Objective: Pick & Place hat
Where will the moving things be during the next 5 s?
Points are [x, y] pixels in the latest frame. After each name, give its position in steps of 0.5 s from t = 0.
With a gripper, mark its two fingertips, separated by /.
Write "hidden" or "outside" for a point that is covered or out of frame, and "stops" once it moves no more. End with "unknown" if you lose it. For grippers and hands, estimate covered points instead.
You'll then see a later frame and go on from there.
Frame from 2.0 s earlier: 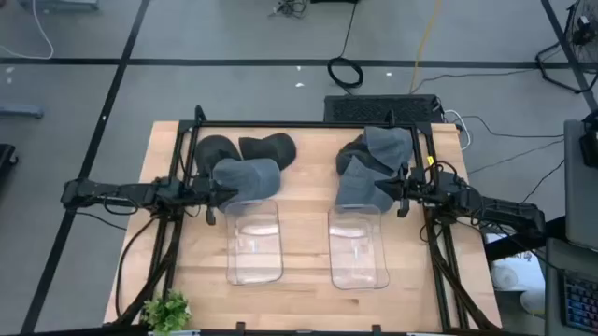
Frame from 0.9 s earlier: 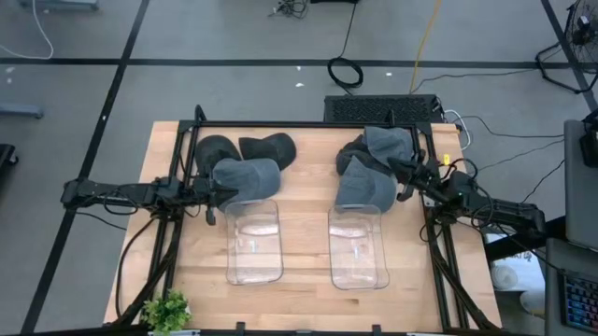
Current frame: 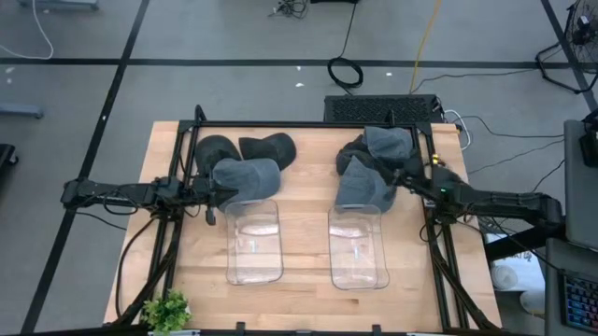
blue-gray baseball cap: [389, 147] [389, 147] [389, 141] [389, 143] [389, 144] [389, 145] [389, 145] [389, 145] [385, 144] [370, 144] [354, 160]
robot's right gripper: [373, 163]/[376, 157] [378, 171]/[388, 158] [382, 168]/[391, 156] [383, 164]/[395, 154] [390, 157]/[402, 147] [386, 145]/[398, 136] [378, 139]/[389, 130] [379, 140]/[390, 131] [379, 141]/[380, 141] [378, 124]/[378, 124] [359, 157]/[359, 157]

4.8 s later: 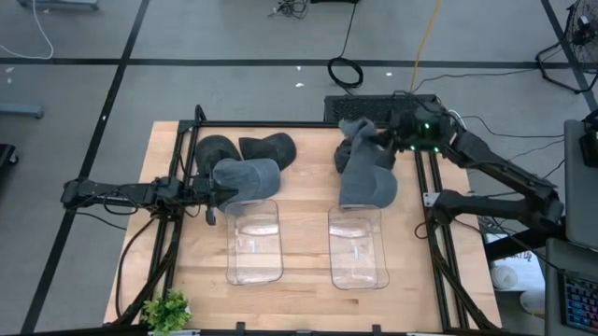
blue-gray baseball cap: [361, 148] [345, 176] [323, 203] [321, 215] [318, 227] [313, 221] [309, 222] [306, 223] [301, 217] [296, 206] [278, 189]
robot's left gripper: [239, 191]/[239, 193] [239, 191]/[239, 193] [234, 184]/[234, 186] [233, 186]/[233, 188] [248, 194]/[244, 203] [278, 209]/[274, 224] [284, 199]/[283, 213] [283, 206]/[280, 220] [282, 210]/[280, 220] [272, 195]/[273, 196] [258, 189]/[258, 190]
robot's right gripper: [366, 140]/[366, 140] [349, 170]/[349, 170] [330, 197]/[330, 197] [327, 214]/[327, 214] [325, 219]/[325, 219] [319, 209]/[319, 209] [321, 217]/[321, 217] [318, 217]/[318, 217] [309, 210]/[309, 210] [309, 192]/[310, 186] [317, 173]/[323, 159]

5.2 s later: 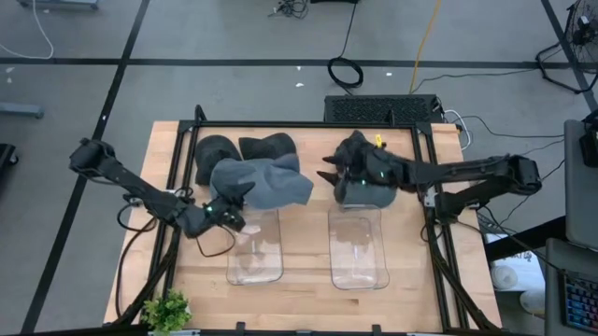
blue-gray baseball cap: [277, 183] [288, 189] [278, 171] [269, 173] [271, 173] [276, 175] [274, 171] [278, 172] [280, 176] [279, 178] [278, 192]
robot's left gripper: [255, 183]/[255, 184] [268, 191]/[268, 191] [252, 169]/[252, 169] [241, 168]/[242, 169] [245, 173]/[245, 174] [251, 175]/[251, 175] [248, 171]/[249, 171] [254, 171]/[254, 171] [258, 174]/[258, 174] [254, 168]/[256, 172] [258, 178]/[268, 200]
robot's right gripper: [317, 170]/[322, 159] [315, 164]/[315, 159] [312, 166]/[310, 155] [301, 179]/[304, 164] [309, 165]/[309, 161] [301, 169]/[297, 168] [301, 170]/[296, 169] [311, 170]/[302, 168] [305, 182]/[303, 181] stops

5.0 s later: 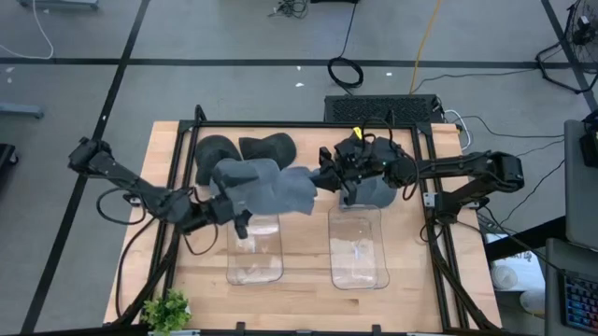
blue-gray baseball cap: [278, 192] [281, 187] [319, 233] [326, 247] [330, 256] [334, 264] [324, 259] [316, 251] [309, 242] [298, 223] [271, 211]
robot's left gripper: [258, 178]/[268, 200] [259, 202]/[264, 231] [261, 190]/[268, 216] [290, 226]/[284, 245] [307, 234]/[298, 247] [319, 236]/[311, 248] [310, 259]/[296, 271] [312, 254]/[298, 266] [305, 256]/[304, 257] [296, 244]/[296, 245] [264, 218]/[264, 219]
robot's right gripper: [304, 181]/[304, 181] [303, 169]/[303, 169] [326, 220]/[326, 220] [343, 245]/[343, 245] [342, 249]/[342, 249] [339, 262]/[339, 262] [330, 246]/[330, 246] [331, 249]/[331, 249] [317, 239]/[315, 238] [338, 230]/[323, 217] [347, 210]/[338, 194]

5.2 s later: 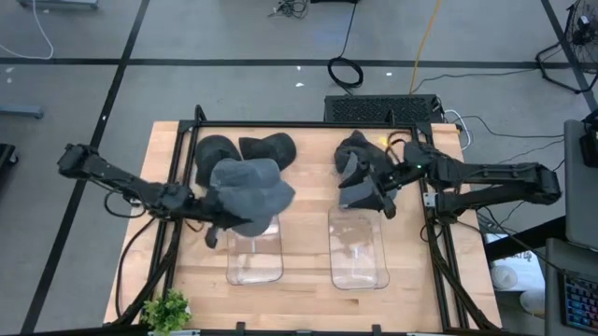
blue-gray baseball cap: [255, 207] [248, 222] [251, 240] [258, 248] [259, 246] [256, 242] [248, 240] [240, 236] [236, 234] stops
clear plastic bin: [254, 242] [254, 242] [254, 242] [254, 242] [255, 242] [252, 243] [247, 243] [241, 244] stops
robot's left gripper: [252, 220]/[252, 220] [239, 240]/[239, 240] [245, 252]/[245, 252] [252, 265]/[252, 265] [259, 249]/[255, 262] [255, 245]/[251, 264] [246, 236]/[243, 254] [235, 240]/[235, 252] [225, 232]/[228, 245] [208, 217]/[217, 230] [193, 205]/[206, 217]

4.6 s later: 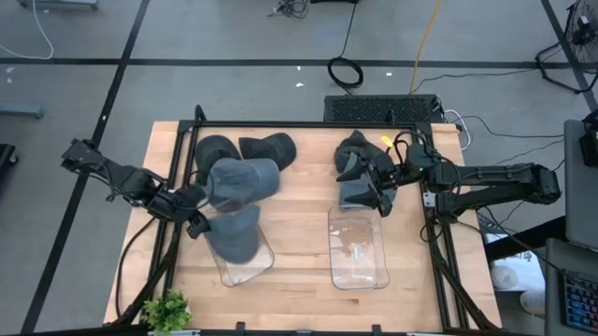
blue-gray baseball cap: [232, 233] [232, 233] [232, 233] [232, 234] [233, 235] [236, 239] stops
robot's left gripper: [202, 215]/[212, 228] [199, 201]/[210, 214] [218, 192]/[224, 210] [225, 217]/[228, 224] [226, 218]/[226, 218] [225, 209]/[225, 209] [238, 232]/[238, 232] [237, 227]/[237, 227] [246, 243]/[246, 243] [254, 241]/[254, 241] [246, 221]/[246, 223]
robot's right gripper: [344, 198]/[337, 181] [344, 198]/[337, 181] [344, 198]/[337, 181] [344, 198]/[337, 181] [344, 199]/[337, 182] [344, 199]/[337, 182] [344, 199]/[337, 182] [344, 199]/[337, 182] [344, 199]/[337, 182] [344, 199]/[337, 183] [344, 187]/[350, 174]

